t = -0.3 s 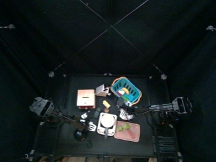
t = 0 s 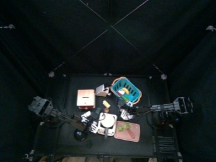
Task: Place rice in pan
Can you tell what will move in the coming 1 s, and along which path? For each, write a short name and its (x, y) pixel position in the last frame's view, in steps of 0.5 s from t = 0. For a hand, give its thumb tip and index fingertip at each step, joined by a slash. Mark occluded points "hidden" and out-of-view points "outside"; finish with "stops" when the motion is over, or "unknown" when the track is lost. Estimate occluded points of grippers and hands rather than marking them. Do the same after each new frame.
left robot hand: (96, 122)/(98, 128) (104, 118)/(107, 122) (108, 116)/(111, 120)
right robot hand: (121, 111)/(121, 116) (124, 111)/(124, 116) (125, 111)/(126, 117)

